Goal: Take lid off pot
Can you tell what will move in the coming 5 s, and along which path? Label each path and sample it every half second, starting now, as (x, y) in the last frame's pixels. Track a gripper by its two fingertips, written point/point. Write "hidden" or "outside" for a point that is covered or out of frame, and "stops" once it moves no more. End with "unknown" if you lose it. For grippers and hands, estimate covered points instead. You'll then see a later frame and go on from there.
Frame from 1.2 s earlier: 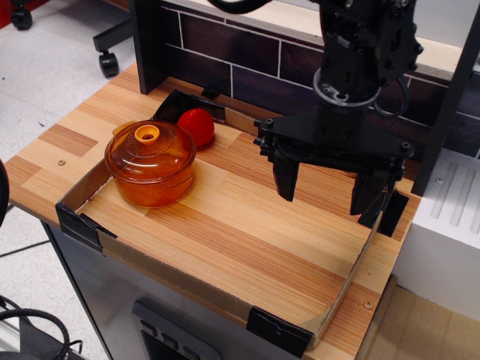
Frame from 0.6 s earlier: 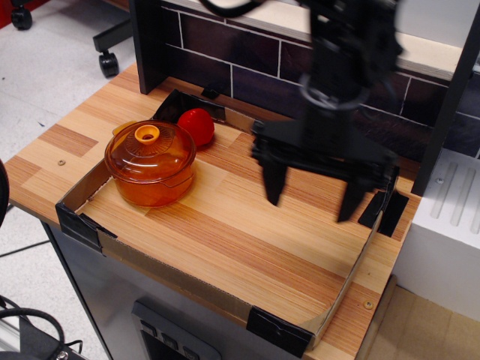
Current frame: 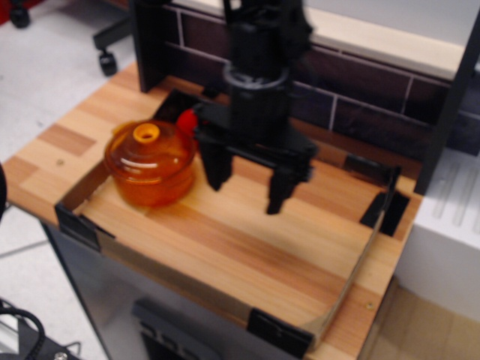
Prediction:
orange transparent lid: (150, 151) (150, 151) (150, 151) (150, 151) (150, 151) (150, 151) (150, 151) (150, 152) (154, 151) (209, 156) (259, 172)
black robot gripper: (216, 189)/(273, 213) (189, 162)/(242, 183) (163, 136)/(211, 153) (145, 135)/(190, 153) (132, 135)/(174, 153) (129, 134)/(166, 151) (129, 134)/(159, 147) (133, 138)/(154, 147) (137, 134)/(159, 143) (191, 138)/(218, 147) (242, 155)/(271, 164)

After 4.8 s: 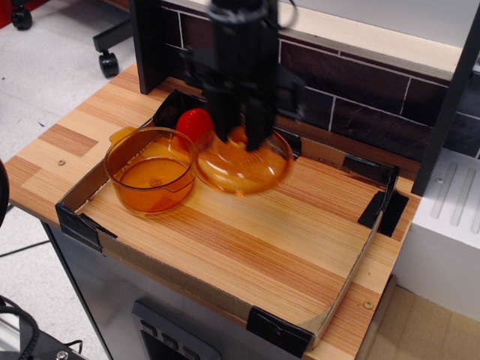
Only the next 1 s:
orange transparent lid: (242, 160) (283, 192) (311, 205)
black robot gripper: (223, 140)/(253, 149) (270, 176)/(298, 187) (293, 187)/(329, 200)

